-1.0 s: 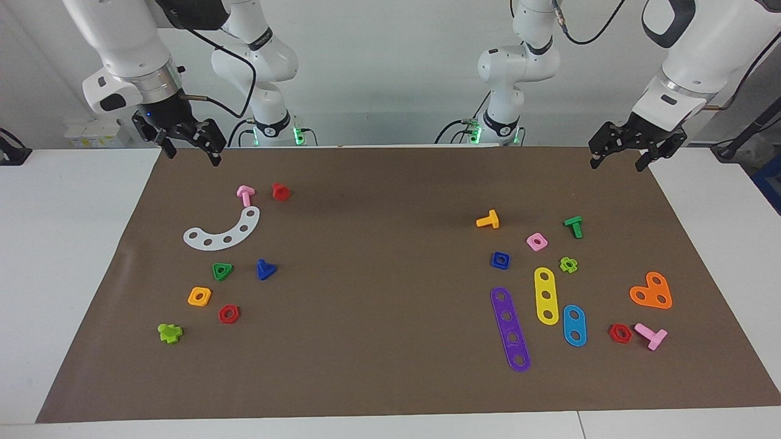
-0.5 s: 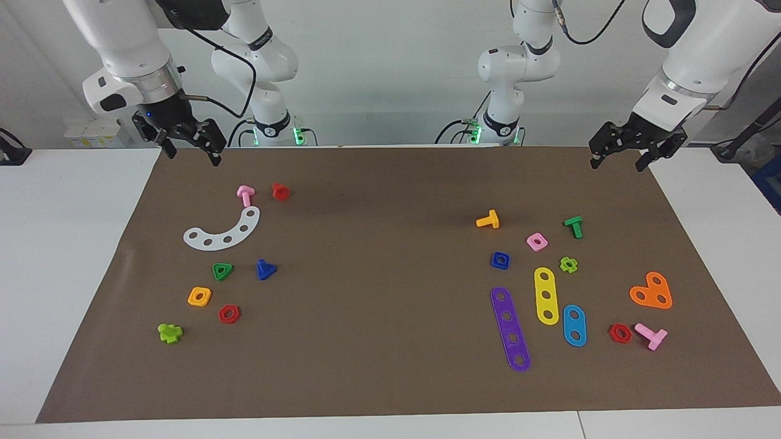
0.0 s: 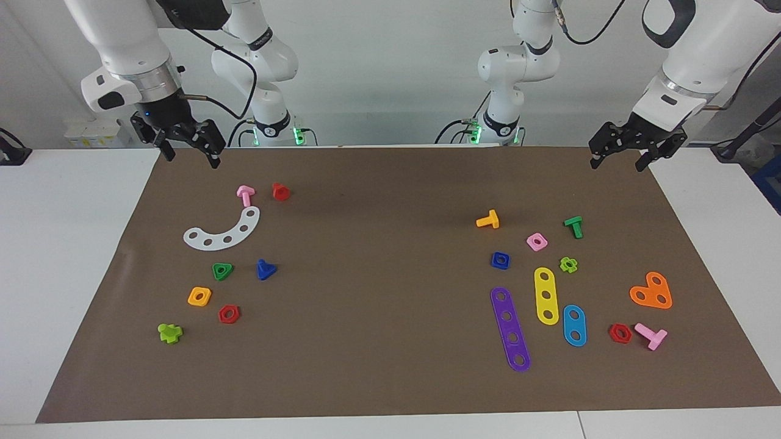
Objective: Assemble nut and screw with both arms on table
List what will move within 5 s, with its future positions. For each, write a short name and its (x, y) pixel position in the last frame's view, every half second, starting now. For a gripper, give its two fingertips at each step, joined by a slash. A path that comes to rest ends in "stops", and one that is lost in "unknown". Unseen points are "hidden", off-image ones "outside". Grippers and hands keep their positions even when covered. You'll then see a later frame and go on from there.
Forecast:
blue screw: (266, 270) (266, 270) (266, 270) (266, 270) (266, 270) (268, 270) (282, 271) (343, 256) (381, 246) (387, 248) (388, 249)
blue square nut: (500, 260) (500, 260) (500, 260) (500, 260) (500, 260) (500, 260) (500, 260) (504, 256) (505, 252) (503, 249) (473, 245)
robot's left gripper: (597, 165)/(640, 167) (573, 184)/(613, 186) (522, 217)/(557, 223) (499, 239)/(528, 246) (490, 253)/(517, 262) (489, 256)/(513, 265) (494, 257)/(509, 263) (496, 254)/(511, 259) (498, 249)/(515, 251) (494, 247)/(511, 247) (473, 246)/(490, 245)
robot's right gripper: (172, 157)/(214, 164) (185, 184)/(226, 190) (208, 231)/(247, 235) (238, 258)/(272, 261) (251, 270)/(281, 272) (262, 272)/(273, 273) (279, 272)/(286, 273) (340, 258)/(346, 259) (376, 246)/(383, 247) (380, 248)/(393, 250) (342, 251)/(375, 259)

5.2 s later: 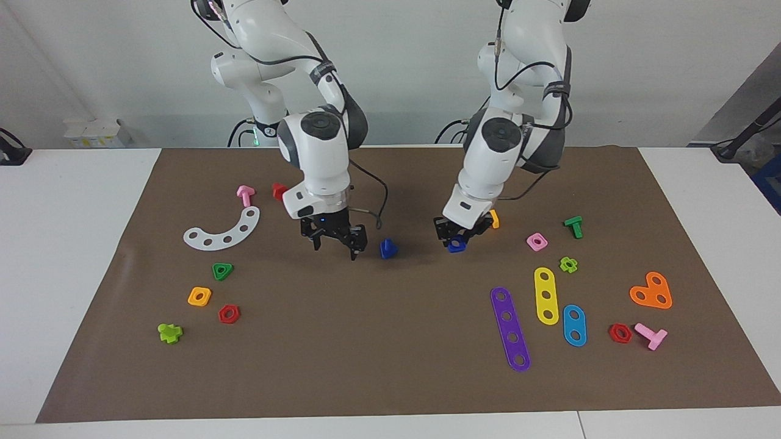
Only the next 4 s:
blue square nut: (456, 244) (409, 239) (394, 232) (389, 239) (389, 243) stops
robot's left gripper: (447, 245)/(464, 243) (399, 241)/(414, 238) (383, 236)/(398, 232) (379, 241)/(394, 237) (380, 244)/(394, 240) (374, 244)/(401, 237) (410, 235)/(443, 225) (515, 195)/(552, 193) (580, 171)/(619, 169)
robot's right gripper: (319, 249)/(352, 258) (245, 232)/(281, 241) (195, 204)/(233, 211) (176, 181)/(217, 189) (181, 178)/(222, 185) (186, 175)/(227, 182) stops

